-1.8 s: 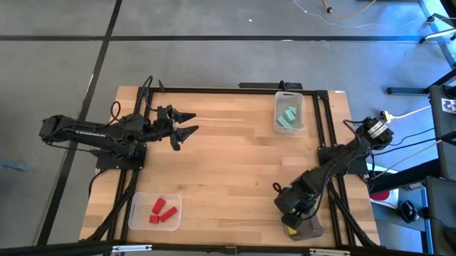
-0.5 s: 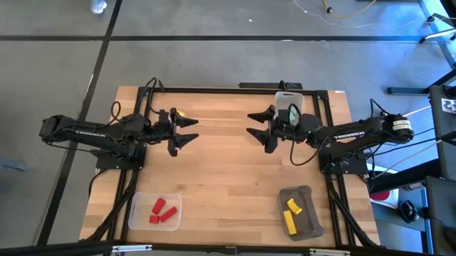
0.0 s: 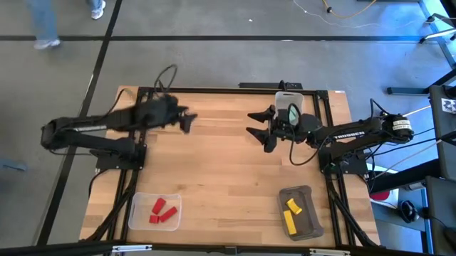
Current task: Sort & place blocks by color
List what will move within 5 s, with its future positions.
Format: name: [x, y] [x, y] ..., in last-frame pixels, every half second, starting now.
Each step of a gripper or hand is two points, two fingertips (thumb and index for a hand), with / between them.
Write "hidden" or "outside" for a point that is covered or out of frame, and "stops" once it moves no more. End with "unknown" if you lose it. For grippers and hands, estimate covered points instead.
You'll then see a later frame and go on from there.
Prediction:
human hand: outside outside outside [148, 250]/[155, 235] [150, 251]/[156, 237] [153, 251]/[158, 240] [156, 253]/[161, 247] outside outside outside outside
robot's left gripper: [191, 109]/[198, 115] [175, 107]/[182, 116] [180, 109]/[177, 119] [180, 110]/[176, 120] [182, 109]/[178, 117] [180, 116]/[176, 123] [182, 120]/[182, 120] [187, 110]/[187, 110] [172, 113]/[173, 118] [171, 120]/[171, 121] [198, 144]/[198, 144]

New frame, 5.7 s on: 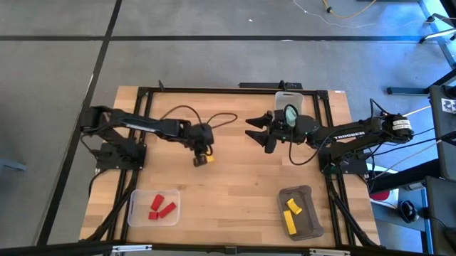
yellow block: [208, 158] hidden hidden [209, 152] [205, 144] [213, 139] [220, 142] [221, 142] [235, 135] [258, 125] [269, 149]
robot's left gripper: [209, 150]/[209, 151] [207, 146]/[203, 154] [210, 149]/[204, 157] [207, 152]/[203, 158] [202, 141]/[203, 145] [209, 139]/[210, 144] [217, 143]/[218, 148] [219, 141]/[220, 146] [203, 132]/[206, 143] [192, 114]/[195, 123] [180, 108]/[180, 117]
robot's right gripper: [245, 132]/[246, 121] [246, 130]/[246, 120] [247, 129]/[247, 118] [247, 129]/[247, 118] [245, 129]/[246, 120] [228, 144]/[234, 142] [220, 143]/[227, 142] [223, 141]/[225, 141] [239, 138]/[241, 137] [262, 126]/[262, 125] [267, 119]/[266, 117]

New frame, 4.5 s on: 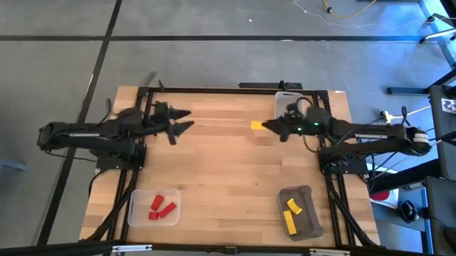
yellow block: [258, 125] [269, 149] [281, 172] [290, 194] [298, 214] [302, 222] [302, 222] hidden [301, 221] stops
robot's left gripper: [192, 114]/[195, 123] [180, 108]/[180, 117] [180, 107]/[180, 115] [180, 106]/[180, 115] [180, 106]/[180, 115] [180, 106]/[180, 115] [180, 106]/[180, 115] [180, 106]/[180, 115] [180, 106]/[180, 115] [180, 106]/[180, 115] [184, 116]/[183, 128]
robot's right gripper: [262, 126]/[262, 125] [267, 119]/[266, 117] [273, 155]/[272, 154] [313, 214]/[314, 212] [304, 223]/[306, 221] [300, 219]/[302, 218] [301, 222]/[305, 219] [302, 224]/[309, 217] [282, 212]/[283, 205] [239, 145]/[239, 138] [255, 129]/[254, 119]

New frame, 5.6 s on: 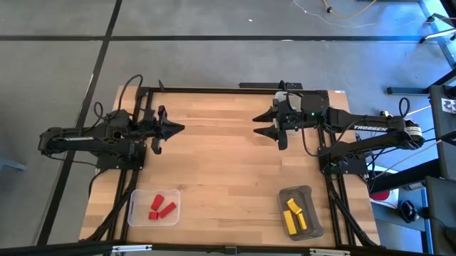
robot's left gripper: [185, 127]/[185, 128] [185, 127]/[185, 127] [185, 127]/[185, 127] [185, 127]/[185, 127] [185, 129]/[185, 129] [186, 128]/[186, 128] [186, 127]/[186, 127] [185, 127]/[185, 127] [186, 131]/[186, 131] [184, 130]/[184, 130] [171, 139]/[171, 139]
robot's right gripper: [254, 131]/[253, 121] [256, 131]/[256, 128] [261, 129]/[261, 129] [271, 135]/[271, 135] [289, 136]/[289, 136] [292, 135]/[292, 135] [297, 134]/[297, 134] [290, 133]/[290, 133] [284, 148]/[284, 148] stops

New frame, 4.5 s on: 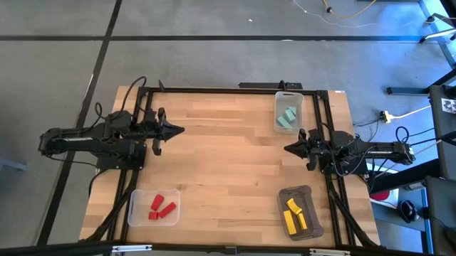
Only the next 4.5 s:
robot's left gripper: [184, 130]/[184, 130] [171, 139]/[171, 139] [176, 156]/[176, 156] [181, 155]/[181, 155] stops

